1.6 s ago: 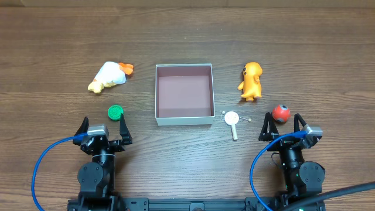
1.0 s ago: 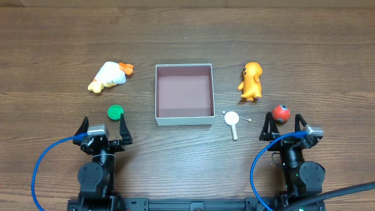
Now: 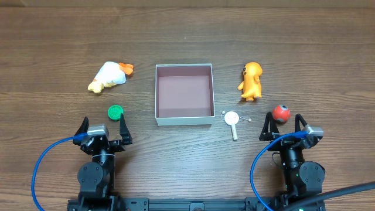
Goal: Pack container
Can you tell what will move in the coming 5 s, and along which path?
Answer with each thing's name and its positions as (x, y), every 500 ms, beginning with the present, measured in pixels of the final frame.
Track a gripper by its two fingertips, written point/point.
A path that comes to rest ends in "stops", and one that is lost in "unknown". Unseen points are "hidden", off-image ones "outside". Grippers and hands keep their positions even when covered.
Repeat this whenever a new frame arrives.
robot's right gripper: (268, 116)/(296, 116) (268, 116)/(296, 116) (268, 116)/(296, 116) (268, 116)/(296, 116) (268, 116)/(296, 116) (264, 117)/(292, 115) (276, 92)/(308, 91) (261, 57)/(290, 62) (252, 76)/(274, 80) (232, 100)/(251, 99) (232, 127)/(249, 127)

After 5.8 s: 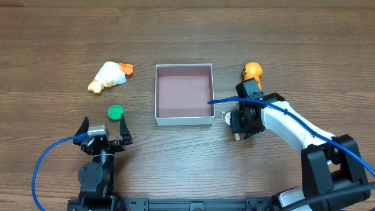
white rattle drum: (233, 122) (234, 122) (235, 122) (239, 118) (240, 101) (220, 78) (181, 83) hidden hidden hidden (185, 97)
robot's right gripper: (233, 133)/(243, 132) (233, 135)/(244, 133) (235, 135)/(242, 134) (238, 135)/(240, 135) (242, 107)/(244, 107) (216, 92)/(218, 92) (183, 98)/(185, 97) (182, 104)/(184, 103) (183, 99)/(185, 99) (185, 106)/(187, 105) (183, 108)/(196, 104)

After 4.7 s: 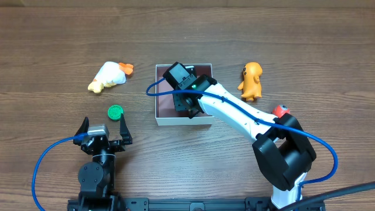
orange dinosaur toy: (251, 82) (251, 82) (251, 82) (251, 82) (252, 83) (253, 72) (227, 68) (200, 75) (197, 80) (196, 82) (195, 87)
robot's right gripper: (181, 106)/(192, 103) (185, 93)/(200, 89) (246, 65)/(273, 69) (244, 78)/(270, 81) (251, 92)/(251, 92) (256, 84)/(257, 84) (219, 83)/(219, 83) (203, 89)/(204, 89) (200, 91)/(200, 91) (198, 94)/(199, 94) (195, 98)/(198, 98)

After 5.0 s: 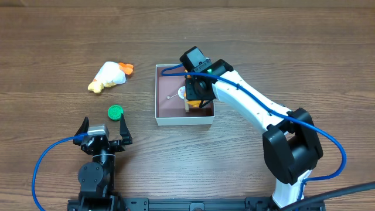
red ball with face: hidden hidden hidden hidden hidden (281, 113) (283, 115) (284, 117) (285, 117) (269, 93) (212, 109)
robot's right gripper: (195, 98)/(198, 98) (192, 98)/(202, 97) (194, 90)/(208, 88) (259, 75)/(281, 81) (285, 82)/(306, 92) (277, 102)/(297, 112) (270, 106)/(289, 116) (279, 113)/(292, 121) (285, 118)/(286, 119) (266, 91)/(267, 92) (210, 109)/(212, 108)

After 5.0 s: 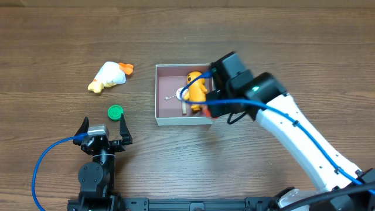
red ball with face: (212, 109) (189, 130) (170, 134) (157, 134) (154, 127) (150, 120) (148, 120) (148, 125) stops
robot's left gripper: (88, 118)/(120, 114) (88, 118)/(120, 114) (88, 118)/(120, 114) (88, 118)/(120, 114) (88, 118)/(120, 114) (88, 118)/(120, 114) (88, 118)/(120, 114) (88, 118)/(120, 114) (88, 118)/(120, 114) (110, 116)/(140, 121) (97, 109)/(133, 115)
robot's right gripper: (210, 109)/(212, 108) (198, 104)/(198, 104) (206, 99)/(213, 96) (212, 99)/(228, 95) (232, 95)/(257, 96) (262, 86)/(291, 94) stops

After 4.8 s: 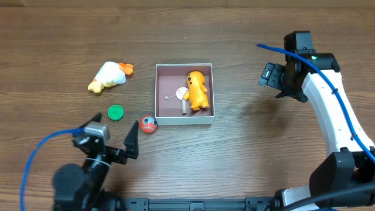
white plush duck: (110, 76) (110, 76) (110, 76) (110, 76) (111, 76) (112, 77) (125, 64) (157, 56) (176, 84) (170, 87) (169, 86)
robot's left gripper: (101, 112)/(135, 119) (107, 97)/(139, 99) (115, 95)/(143, 97) (91, 67)/(123, 70) (96, 66)/(123, 73) (115, 75)/(119, 77) (112, 46)/(113, 46) (169, 54)/(171, 54) (177, 80)/(179, 80) (168, 81)/(169, 80) (159, 79)/(177, 74)

